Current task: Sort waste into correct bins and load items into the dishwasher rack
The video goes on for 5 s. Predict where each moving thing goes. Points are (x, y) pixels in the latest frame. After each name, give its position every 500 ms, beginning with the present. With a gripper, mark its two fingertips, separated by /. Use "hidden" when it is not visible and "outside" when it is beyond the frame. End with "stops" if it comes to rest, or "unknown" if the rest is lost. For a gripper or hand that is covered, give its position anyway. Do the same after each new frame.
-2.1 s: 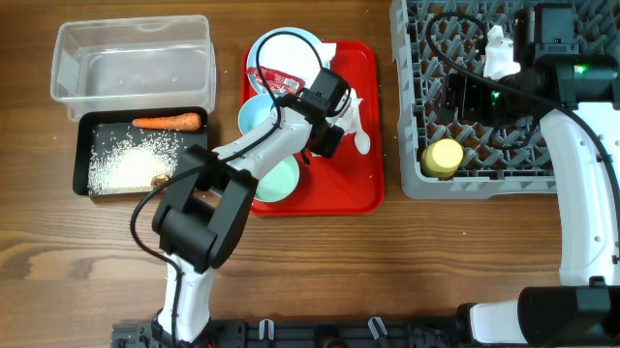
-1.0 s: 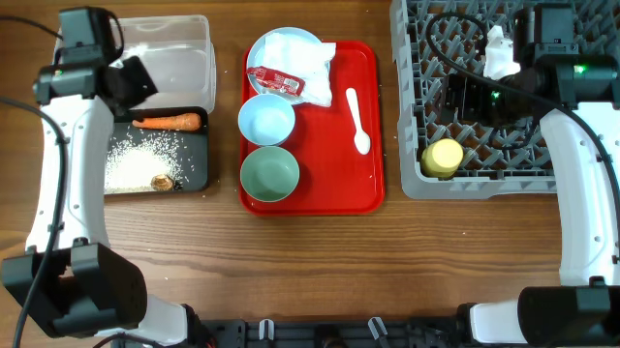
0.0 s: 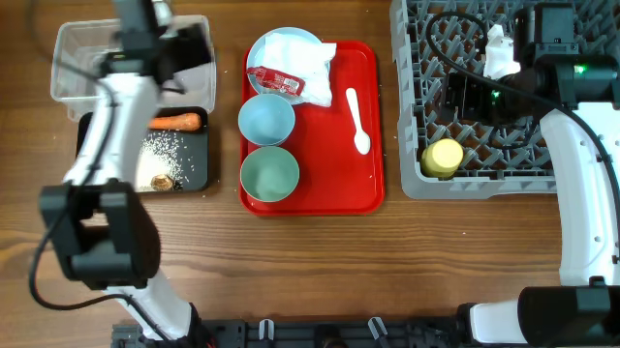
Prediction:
red wrapper: (276, 80) (276, 80) (279, 82) (288, 87) (292, 88) (294, 89) (293, 89) (293, 89) hidden (307, 79) (314, 76)
large white napkin: (300, 66) (300, 66) (302, 65) (305, 64) (310, 67) (312, 69) (311, 69) (313, 69) (317, 67) (321, 64) (326, 62)
light blue plate: (288, 65) (288, 65) (288, 65) (290, 65) (293, 65) (295, 66) (295, 66) (295, 66) (287, 64) (274, 65) (275, 71)
robot's left gripper: (173, 49)/(215, 41) (251, 46)/(294, 48) (261, 66)/(299, 68) (268, 76)/(297, 78) (283, 77)/(283, 77) (275, 35)/(275, 35) (266, 31)/(304, 39) (276, 72)/(315, 85) (288, 87)/(319, 100) (302, 91)/(307, 93) (315, 88)/(320, 91)

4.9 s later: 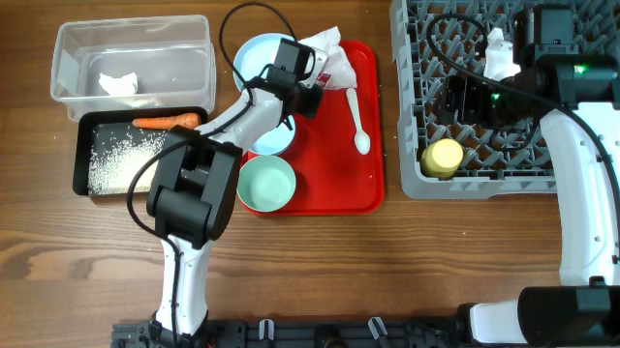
red wrapper: (312, 77) (325, 70) (298, 26) (174, 14) hidden (166, 71) stops
large white napkin: (325, 60) (332, 71) (325, 72) (322, 72) (322, 72) (322, 72) (325, 72) (329, 72) (326, 74) (307, 85) (305, 85)
robot's left gripper: (310, 92)/(315, 94) (323, 85)/(323, 85) (291, 47)/(291, 47) (171, 38)/(180, 37) (159, 52)/(205, 47) (270, 49)/(313, 58) (273, 65)/(313, 64) (289, 74)/(306, 73) (304, 71)/(304, 71) (293, 34)/(293, 34) (264, 47)/(308, 49)

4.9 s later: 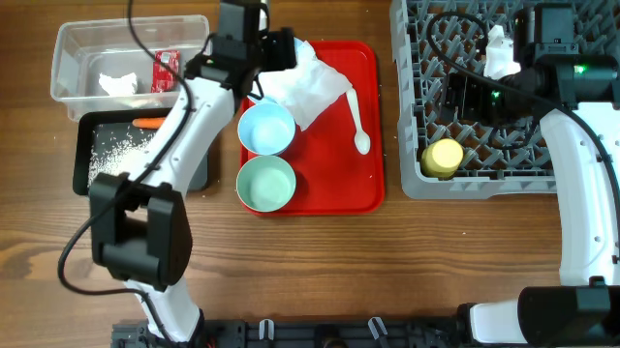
large white napkin: (304, 85) (308, 86) (312, 87) (316, 91) (308, 75) (273, 42) (188, 50) (171, 70) stops
robot's left gripper: (256, 42)/(296, 42) (287, 81)/(321, 92) (293, 90)/(312, 97) (303, 92)/(303, 92) (304, 69)/(304, 69) (255, 34)/(255, 34) (172, 37)/(172, 37) (121, 52)/(169, 42) (139, 50)/(193, 41) (136, 100)/(189, 80) (133, 118)/(185, 95)
robot's right gripper: (434, 106)/(481, 112) (434, 106)/(481, 112) (434, 107)/(481, 113) (434, 108)/(481, 114) (434, 108)/(481, 114) (434, 108)/(481, 114) (434, 106)/(481, 111) (434, 106)/(481, 112) (410, 69)/(452, 71) (311, 46)/(349, 39) (299, 89)/(331, 87)

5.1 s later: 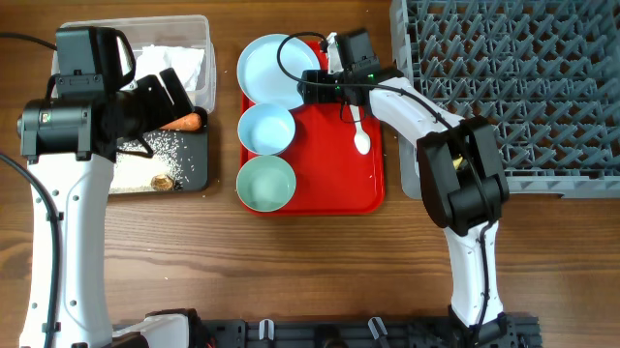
light blue plate: (278, 72) (278, 72) (276, 84) (288, 83) (316, 62) (362, 29) (459, 5) (492, 14) (509, 31) (516, 40) (515, 45)
light blue bowl: (266, 130) (266, 130) (273, 138) (314, 139) stops
robot's right gripper: (300, 87)/(330, 86) (306, 82)/(320, 81) (315, 80)/(315, 80) (328, 78)/(329, 78) (355, 46)/(355, 46) (417, 12)/(417, 12) outside outside (596, 1)/(597, 1) (562, 26)/(568, 24) (547, 11)/(611, 10)

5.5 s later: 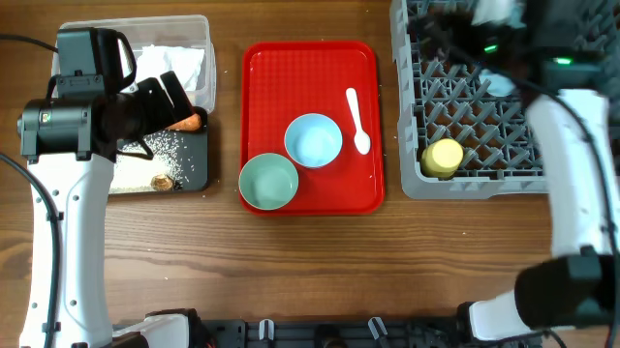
light blue bowl: (313, 140) (313, 140) (315, 137) (341, 82) (418, 18) (470, 3) (475, 8) (469, 20) (448, 51) (443, 56) (443, 56)
robot's right gripper: (397, 37)/(437, 35) (327, 121)/(359, 119) (336, 140)/(346, 139) (359, 101)/(359, 101) outside outside outside (482, 2)/(484, 0) (416, 33)/outside (399, 28)/outside (300, 143)/(318, 122)

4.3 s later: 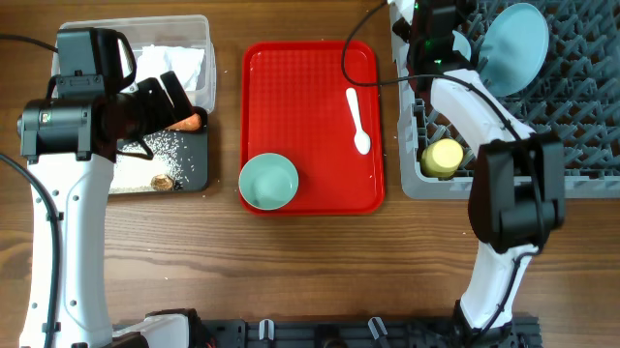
green bowl: (268, 181) (268, 181) (268, 181) (275, 178) (322, 117) hidden (505, 72) (504, 78) (501, 85) (484, 93) (466, 108)
robot's right gripper: (419, 8)/outside (310, 117)/(330, 92) (291, 178)/(307, 160) (295, 174)/(295, 174) (356, 98)/(357, 97) (495, 47)/(496, 47) (516, 63)/(516, 63) (516, 78)/(517, 78) (515, 82)/(515, 82) (485, 85)/(492, 81) (432, 99)/(468, 72)

